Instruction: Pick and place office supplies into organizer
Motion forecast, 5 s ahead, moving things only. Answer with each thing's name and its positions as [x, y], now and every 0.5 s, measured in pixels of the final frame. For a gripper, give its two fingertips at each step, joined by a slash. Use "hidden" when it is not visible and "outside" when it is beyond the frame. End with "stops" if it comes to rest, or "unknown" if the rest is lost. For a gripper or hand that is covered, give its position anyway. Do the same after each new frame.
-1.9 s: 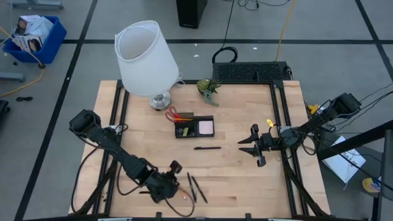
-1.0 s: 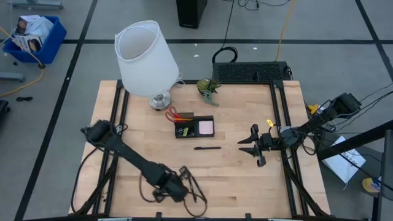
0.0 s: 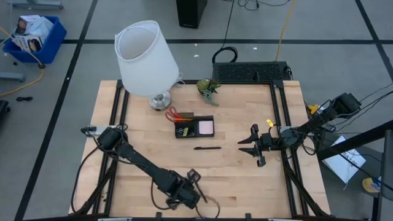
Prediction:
robot's left gripper: [191, 190]/[190, 191] [184, 201]/[184, 202] [184, 197]/[182, 200] [185, 194]/[180, 199] [185, 193]/[180, 198] [185, 194]/[181, 199] [186, 194]/[181, 198] [184, 197]/[183, 198] [186, 198]/[184, 199] [189, 194]/[189, 195] [188, 193]/[187, 194]

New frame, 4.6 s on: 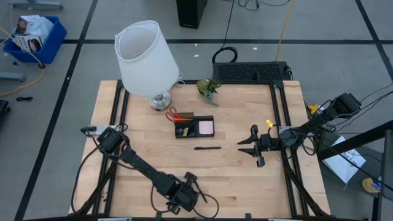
orange pencil: hidden hidden hidden [180, 179] [182, 169] hidden hidden [183, 116] [184, 114] [187, 115] [190, 115]
robot's left gripper: [190, 193]/[189, 194] [187, 192]/[187, 194] [192, 188]/[191, 190] [196, 178]/[196, 180] [198, 169]/[198, 171] [195, 145]/[196, 147] [193, 122]/[193, 124] [192, 111]/[192, 113] [190, 112]/[190, 113] [188, 112]/[189, 115] [189, 129]/[189, 132]

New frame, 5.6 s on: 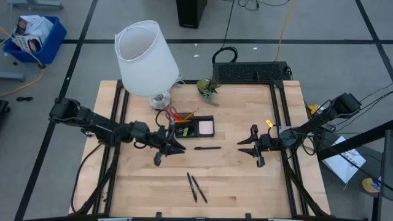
robot's left gripper: [186, 149]/[185, 152] [184, 153]/[183, 156] [173, 147]/[172, 150] [168, 135]/[167, 139] [165, 133]/[164, 137] stops
robot's right gripper: [239, 149]/[238, 144] [239, 149]/[238, 144] [240, 139]/[240, 134] [220, 146]/[220, 141] [201, 149]/[201, 144] [199, 148]/[199, 144] [196, 150]/[196, 145] [196, 149]/[196, 145] [198, 149]/[199, 145] [199, 148]/[199, 147] [193, 152]/[193, 151]

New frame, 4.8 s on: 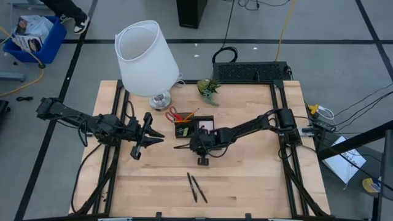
robot's right gripper: [195, 151]/[195, 149] [189, 152]/[189, 151] [191, 152]/[191, 151] [198, 156]/[195, 151] [195, 155]/[193, 149] [196, 154]/[195, 150] [190, 156]/[190, 154] [186, 156]/[186, 156] [188, 160]/[188, 159] [190, 167]/[188, 159] [193, 167]/[191, 161]

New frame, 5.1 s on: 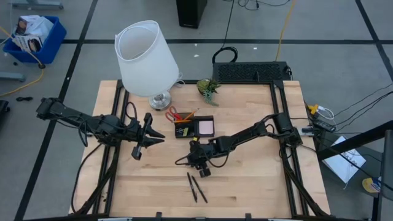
black pen: hidden hidden hidden hidden hidden hidden hidden hidden [181, 144] [179, 127] [180, 115]
robot's right gripper: [193, 167]/[192, 161] [192, 164]/[191, 163] [189, 163]/[189, 163] [192, 160]/[191, 159] [190, 161]/[188, 154] [196, 157]/[195, 154] [198, 156]/[197, 155] [194, 155]/[194, 154] [189, 146]/[189, 145] [177, 127]/[177, 126] [184, 111]/[184, 111]

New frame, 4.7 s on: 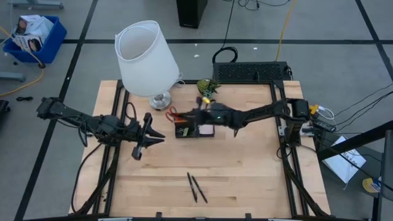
robot's left gripper: [165, 137]/[164, 140] [165, 136]/[164, 140] [165, 136]/[164, 140] [165, 138]/[164, 141] [165, 138]/[164, 142] [165, 139]/[164, 142] [170, 142]/[169, 145] [172, 140]/[172, 143] [158, 139]/[157, 143] [145, 142]/[144, 145] [146, 142]/[145, 145]
robot's right gripper: [179, 116]/[179, 115] [182, 113]/[182, 112] [178, 113]/[178, 112] [177, 118]/[177, 114] [182, 141]/[182, 137] [200, 162]/[200, 158] [221, 162]/[220, 158] [218, 179]/[217, 175] [219, 178]/[219, 175] [207, 183]/[207, 179] [193, 167]/[194, 163]

